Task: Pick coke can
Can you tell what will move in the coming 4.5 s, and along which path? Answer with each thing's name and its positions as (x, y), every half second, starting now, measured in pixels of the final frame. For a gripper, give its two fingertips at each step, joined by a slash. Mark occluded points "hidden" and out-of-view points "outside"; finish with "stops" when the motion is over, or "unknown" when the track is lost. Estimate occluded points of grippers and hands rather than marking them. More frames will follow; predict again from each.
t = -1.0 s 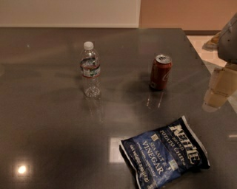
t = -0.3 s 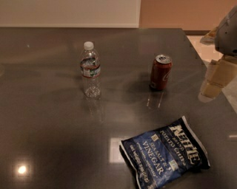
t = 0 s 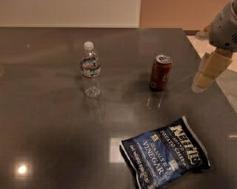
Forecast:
red coke can: (161, 73) (161, 73) (161, 73) (161, 73) (161, 73) (161, 73) (160, 72) (159, 70) (156, 64) (153, 59)
robot gripper: (196, 89)/(197, 36) (186, 82)/(188, 36) (178, 80)/(182, 40) (173, 79)/(178, 45) (168, 80)/(173, 49) (164, 80)/(168, 53) (160, 75)/(166, 56) (159, 72)/(165, 53) (157, 68)/(163, 46) (154, 63)/(159, 40)

